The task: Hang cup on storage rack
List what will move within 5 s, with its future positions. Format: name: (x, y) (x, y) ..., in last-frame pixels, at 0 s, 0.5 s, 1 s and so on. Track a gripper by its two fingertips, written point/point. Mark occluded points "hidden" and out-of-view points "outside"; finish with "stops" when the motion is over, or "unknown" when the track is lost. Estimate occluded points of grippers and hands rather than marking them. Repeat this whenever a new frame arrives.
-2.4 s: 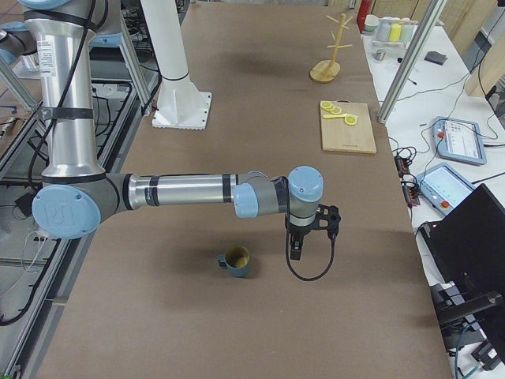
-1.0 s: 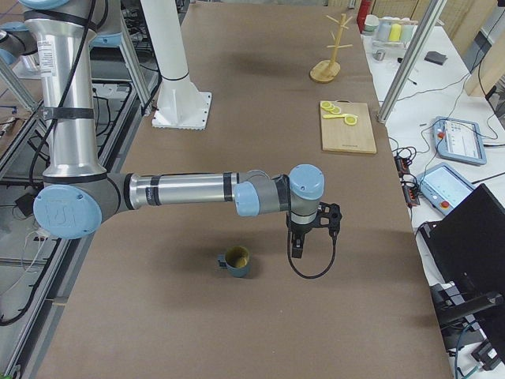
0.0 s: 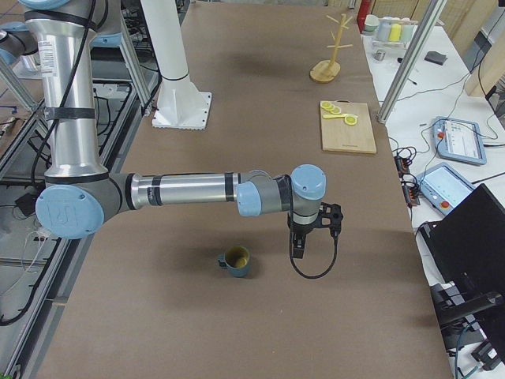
blue mug with yellow interior: (236, 261) (236, 261) (236, 261) hidden hidden hidden hidden hidden hidden (303, 128) (298, 123)
robot's right gripper: (299, 227)/(297, 253) (292, 228)/(290, 254) (261, 233)/(261, 260) (247, 257)/(247, 285) (244, 261)/(244, 289) (243, 257)/(244, 285) (242, 255)/(244, 277) (248, 257)/(249, 261) (280, 220)/(280, 221) (306, 153)/(306, 154) (296, 114)/(296, 115)

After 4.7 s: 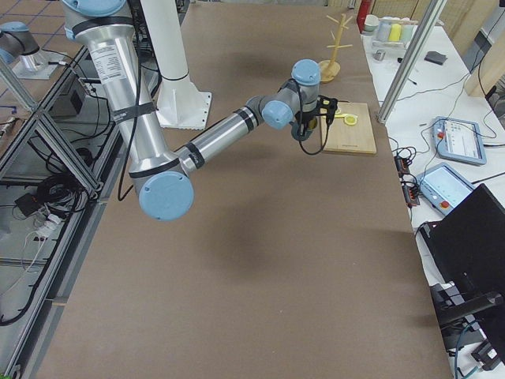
blue mug with yellow interior: (303, 128) (294, 119) (286, 111) (277, 102) (277, 105) (277, 107) (277, 107) (277, 107) hidden hidden hidden
robot's left gripper: outside outside outside outside outside outside outside outside/(288, 4) (282, 30)/(278, 36) (289, 67)/(280, 72) (278, 78)/(267, 83)
robot's right gripper: (304, 133)/(304, 134) (289, 108)/(289, 108) (278, 104)/(278, 105) (277, 103)/(277, 103) (278, 107)/(278, 107) (279, 102)/(278, 107) (284, 88)/(280, 102) (300, 97)/(294, 112) (309, 125)/(306, 141) (315, 140)/(311, 157) (316, 144)/(312, 160)

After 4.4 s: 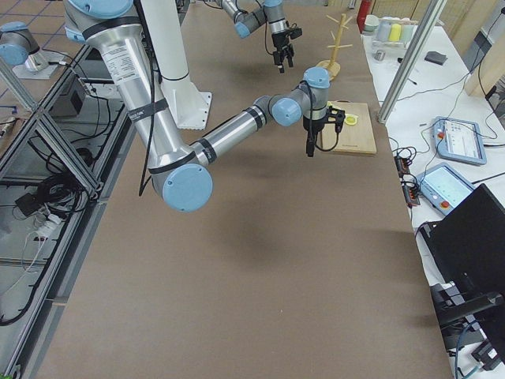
blue mug with yellow interior: hidden hidden hidden (277, 107) (277, 107) (280, 104) (290, 95) (300, 85) (311, 74) (323, 60) (336, 47)
robot's left gripper: (288, 65)/(280, 70) (280, 77)/(270, 81) (265, 88)/(255, 93) (262, 93)/(252, 98) (266, 96)/(256, 101) (270, 95)/(261, 100) (268, 98)/(265, 100) (277, 89)/(275, 90) (300, 65)/(299, 65) (317, 47)/(317, 47) (325, 40)/(326, 38)

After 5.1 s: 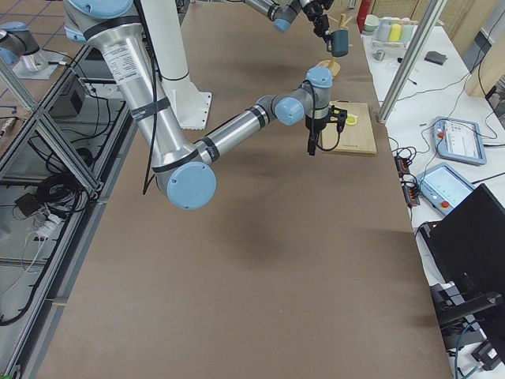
blue mug with yellow interior: (339, 43) (342, 38) (345, 33) (349, 31) (352, 31) (352, 31) (353, 31) (350, 31) (348, 31) stops
robot's left gripper: (325, 39)/(327, 37) (325, 36)/(327, 33) (331, 27)/(333, 23) (338, 25)/(340, 22) (342, 27)/(344, 24) (342, 28)/(345, 24) (343, 25)/(345, 21) (340, 25)/(343, 21) (338, 24)/(341, 20) stops

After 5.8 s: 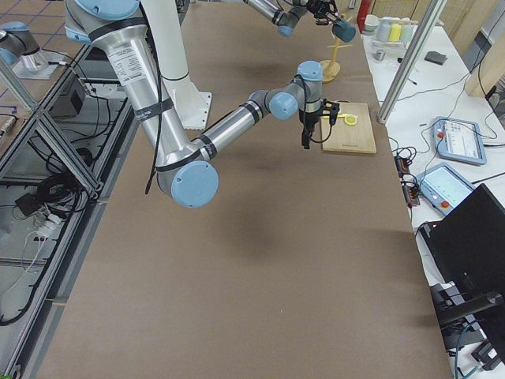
robot's left gripper: (334, 21)/(337, 17) (331, 22)/(334, 18) (331, 22)/(333, 18) (333, 19)/(336, 15) (334, 19)/(337, 15) (334, 20)/(338, 14) (332, 22)/(339, 12) (328, 19)/(340, 2) outside outside outside

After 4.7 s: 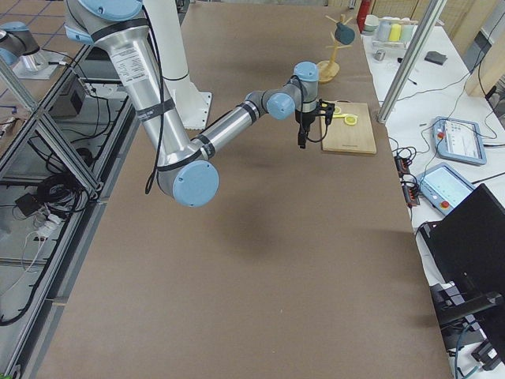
robot's right gripper: (307, 132)/(303, 147) (307, 131)/(303, 147) (307, 132)/(303, 147) (312, 146)/(308, 163) (309, 184)/(307, 204) (294, 238)/(291, 262) (288, 253)/(284, 281) (287, 251)/(282, 280) (292, 243)/(288, 272) (293, 240)/(289, 268) (294, 238)/(290, 266)

